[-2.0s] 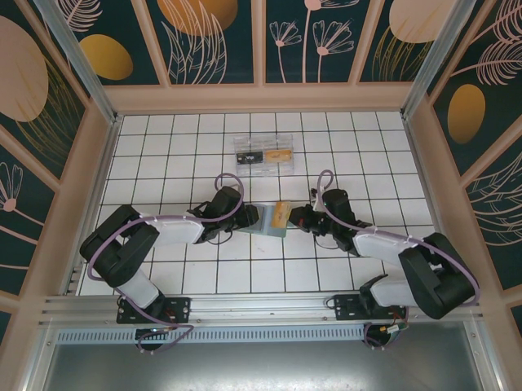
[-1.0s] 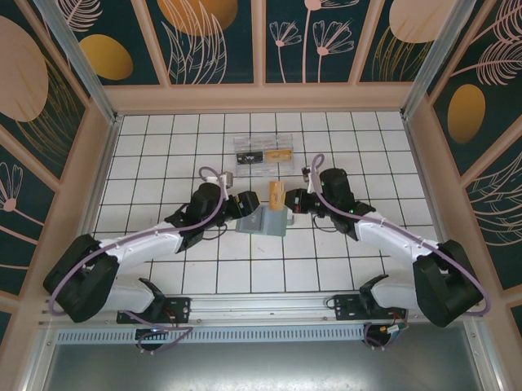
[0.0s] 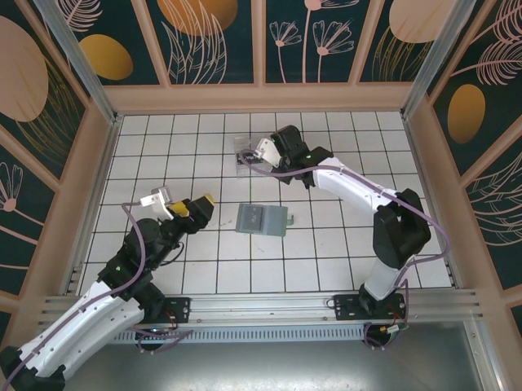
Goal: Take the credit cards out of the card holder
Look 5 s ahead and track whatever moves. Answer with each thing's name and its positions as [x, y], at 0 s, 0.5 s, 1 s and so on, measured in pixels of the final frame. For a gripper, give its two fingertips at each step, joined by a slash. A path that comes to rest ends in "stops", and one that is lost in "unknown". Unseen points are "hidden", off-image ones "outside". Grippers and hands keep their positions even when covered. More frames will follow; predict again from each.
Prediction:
robot's left gripper: [190, 200]/[209, 196] [188, 203]/[208, 198] [187, 203]/[207, 199] [187, 204]/[207, 199] [186, 206]/[207, 201] [186, 206]/[207, 201] [186, 207]/[207, 201] [192, 210]/[215, 204] [213, 219]/[232, 214] [232, 220]/[247, 216] [235, 217]/[250, 212]
robot's right gripper: [280, 163]/[280, 163] [277, 160]/[277, 160] [281, 156]/[281, 155] [280, 160]/[280, 159] [280, 160]/[280, 159] [280, 157]/[280, 151] [282, 151]/[284, 143] [278, 150]/[282, 142] [285, 198]/[293, 197] [279, 220]/[286, 220] [269, 215]/[276, 215]

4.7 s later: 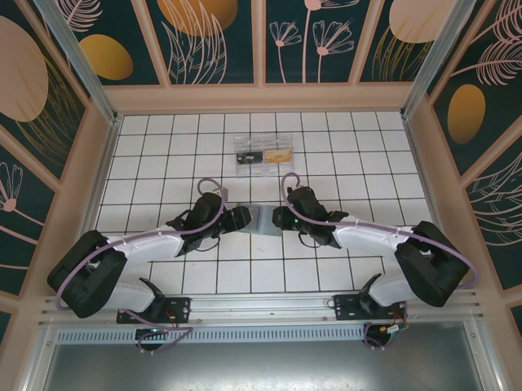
robot's left gripper: [233, 219]/[248, 214] [237, 217]/[251, 212] [241, 219]/[255, 215] [245, 219]/[259, 216] [246, 216]/[260, 213] [240, 218]/[256, 215] [243, 220]/[259, 217] [246, 219]/[266, 216] [241, 216]/[262, 213] [242, 217]/[263, 214] [247, 217]/[268, 214]

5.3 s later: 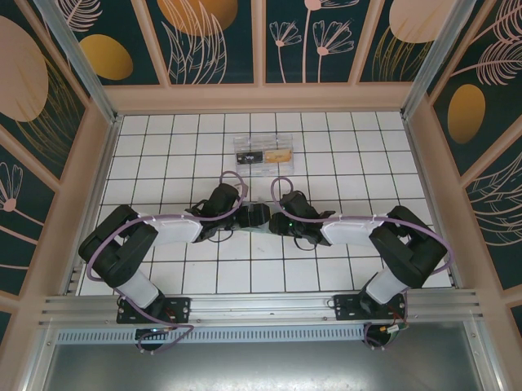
robot's left gripper: [248, 217]/[269, 214] [249, 217]/[270, 214] [248, 218]/[269, 214] [251, 213]/[252, 213] stops
robot's right gripper: [273, 223]/[281, 224] [275, 222]/[283, 223] [288, 212]/[296, 214] [271, 218]/[276, 219] [265, 216]/[270, 218] stops

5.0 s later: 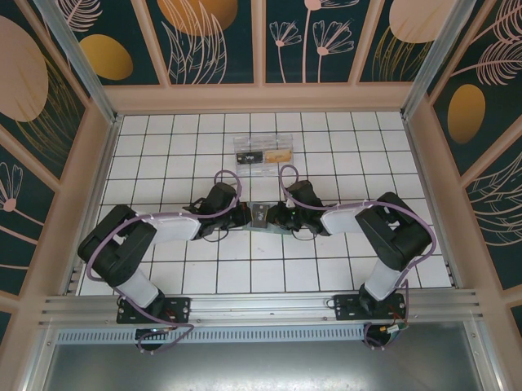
black credit card: [260, 216] [262, 214] [266, 215] [270, 217] [271, 216] [272, 216] [272, 216] [272, 215] [280, 217] [290, 211] [284, 174]
robot's left gripper: [250, 215]/[250, 215] [251, 216]/[252, 216] [251, 216]/[251, 215] [251, 215]/[251, 215] [247, 216]/[252, 215] [261, 213]/[263, 212] [263, 215]/[264, 215] [263, 215]/[264, 215] [262, 215]/[264, 215] [259, 210]/[265, 209] [219, 184]/[241, 176]
robot's right gripper: [267, 217]/[270, 219] [268, 217]/[271, 219] [273, 219]/[273, 220] [278, 220]/[278, 220] [279, 219]/[279, 219] [279, 219]/[279, 219] [278, 219]/[280, 220] [278, 218]/[278, 219] [286, 220]/[286, 220] [296, 215]/[296, 215] [289, 179]/[289, 179]

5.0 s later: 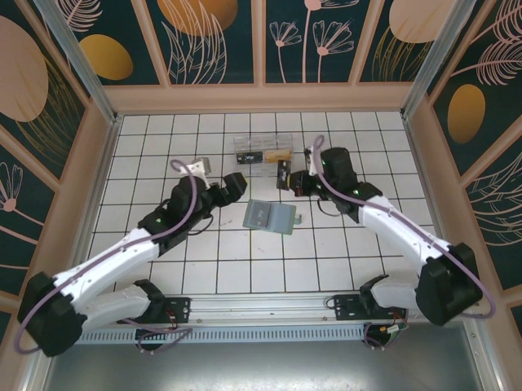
black credit card: [284, 174] hidden hidden hidden hidden hidden hidden hidden hidden hidden [249, 158]
robot's left gripper: [219, 184]/[242, 176] [183, 200]/[205, 190] [176, 206]/[198, 197] [167, 211]/[190, 199] [163, 213]/[185, 200] [163, 213]/[185, 200] [163, 213]/[186, 201] [164, 213]/[187, 201] [165, 213]/[187, 201] [165, 213]/[187, 201] [169, 213]/[192, 201]
robot's right gripper: [289, 180]/[290, 180] [261, 153]/[261, 153] [252, 158]/[252, 157] [250, 158]/[250, 158] [254, 160]/[254, 160] [254, 163]/[254, 162] [253, 164]/[252, 159] [253, 155]/[253, 150] [253, 151]/[253, 145] [253, 149]/[253, 143] [254, 145]/[256, 140]

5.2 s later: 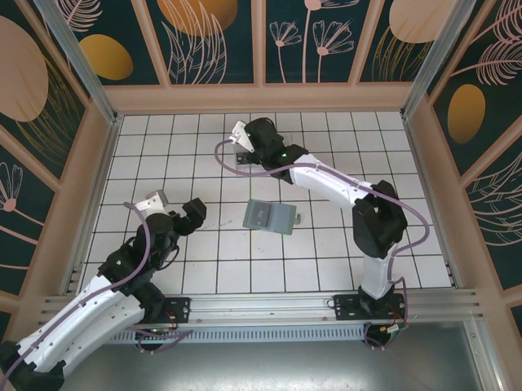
robot's left gripper: [175, 212]/[199, 201] [209, 215]/[226, 210] [238, 215]/[251, 212] [246, 215]/[259, 212] [250, 214]/[262, 211] [250, 214]/[262, 211] [252, 214]/[267, 212] [254, 214]/[272, 211] stops
robot's right gripper: [257, 142]/[261, 136] [274, 184]/[278, 181] [287, 216]/[291, 216] [291, 217]/[296, 218] [290, 217]/[295, 218] [290, 218]/[295, 219] [290, 218]/[295, 219] [290, 218]/[295, 219] [290, 218]/[295, 219] [293, 217]/[298, 218] [290, 209]/[293, 210]

